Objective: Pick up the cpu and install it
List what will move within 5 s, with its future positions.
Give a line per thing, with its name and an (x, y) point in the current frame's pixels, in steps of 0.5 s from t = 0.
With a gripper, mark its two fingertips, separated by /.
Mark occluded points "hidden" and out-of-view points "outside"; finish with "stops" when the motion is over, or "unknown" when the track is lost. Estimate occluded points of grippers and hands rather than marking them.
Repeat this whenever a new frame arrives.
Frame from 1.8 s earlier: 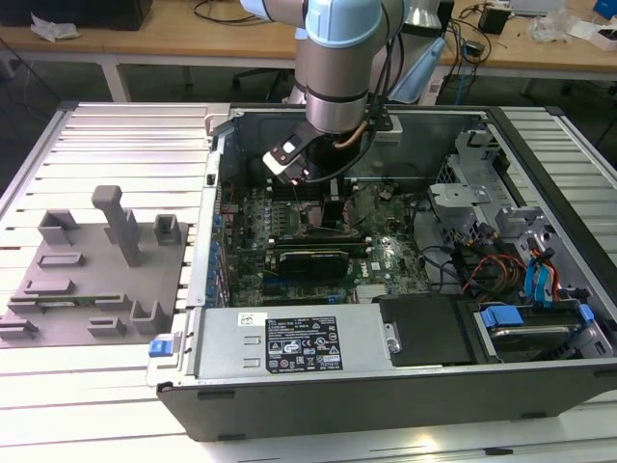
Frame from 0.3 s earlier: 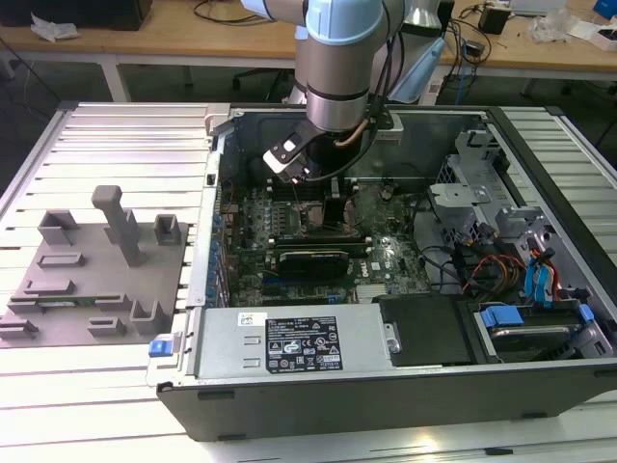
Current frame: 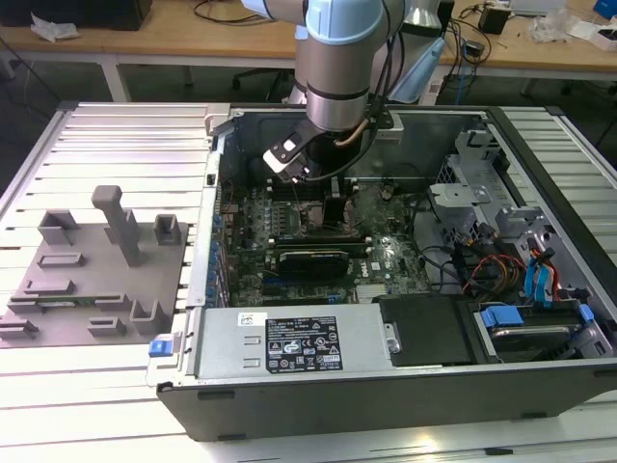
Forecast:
gripper: (329, 229)/(326, 204) (328, 220)/(327, 214) (325, 215)/(325, 215) (325, 216)/(325, 216) (325, 216)/(325, 216) (325, 217)/(325, 216) (325, 215)/(325, 215) (326, 208)/(326, 208) (328, 202)/(328, 202) (329, 194)/(329, 193) (329, 193)/(329, 193)

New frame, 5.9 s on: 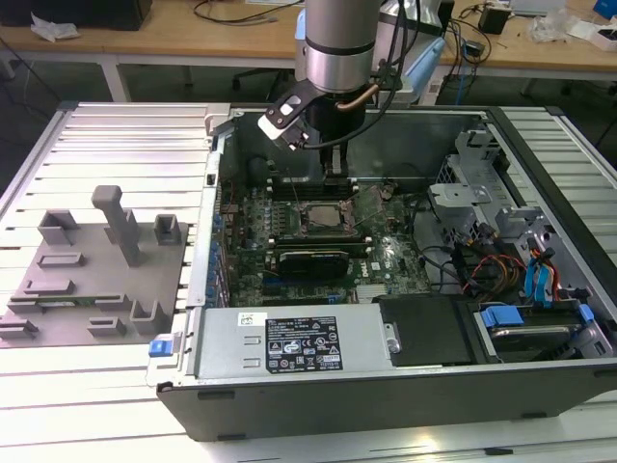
gripper: (329, 193)/(329, 193) (334, 193)/(334, 193) (361, 193)/(361, 193) (376, 193)/(376, 192) (390, 193)/(390, 192) (394, 197)/(394, 196) (392, 201)/(392, 201) (392, 202)/(392, 201) (388, 202)/(388, 201) (376, 201)/(376, 201) (370, 200)/(370, 200)

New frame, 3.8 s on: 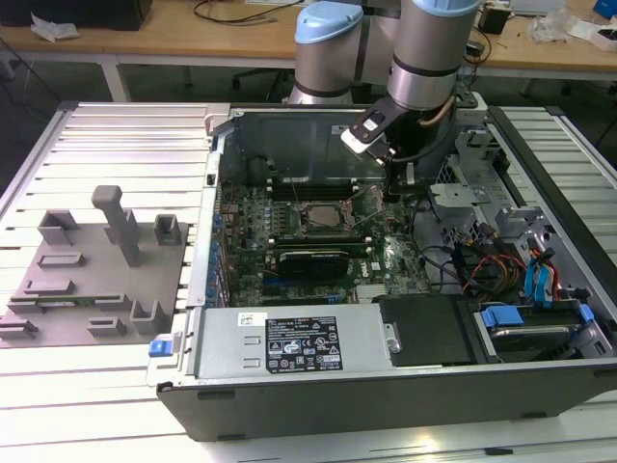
metal CPU socket retention frame: (366, 205) (362, 204) (357, 203) (352, 201) (342, 205) (325, 216) stops
gripper: (390, 202)/(390, 202) (381, 201)/(381, 201) (372, 201)/(372, 200) (366, 200)/(366, 200) (357, 200)/(357, 199) (345, 199)/(345, 198) (342, 199)/(342, 199) (338, 199)/(338, 199) (331, 200)/(331, 200) (328, 204)/(328, 204) (328, 204)/(328, 204)

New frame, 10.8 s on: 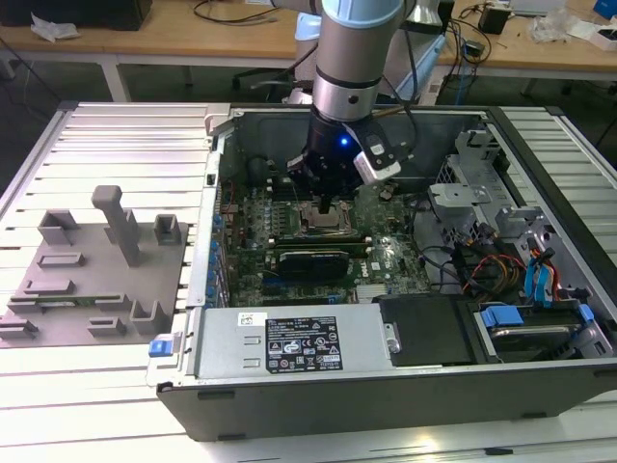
gripper: (323, 211)/(323, 211) (319, 212)/(319, 212) (315, 215)/(314, 215) (311, 218)/(311, 218) (308, 220)/(307, 220) stops

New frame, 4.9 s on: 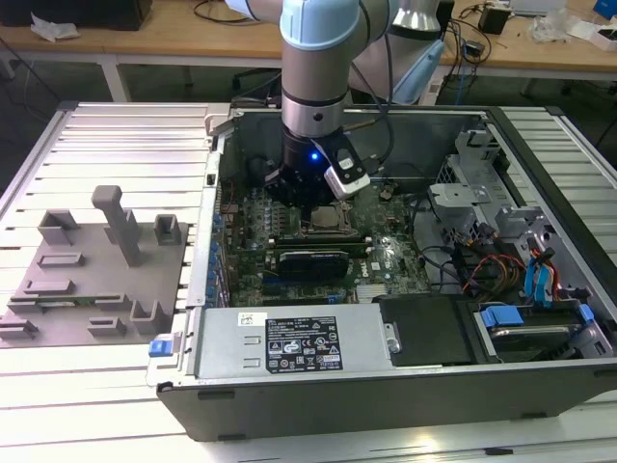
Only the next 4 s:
gripper: (305, 222)/(305, 222) (310, 221)/(309, 221) (312, 217)/(312, 217) (313, 209)/(312, 209) (324, 209)/(324, 209) (332, 204)/(332, 204) stops

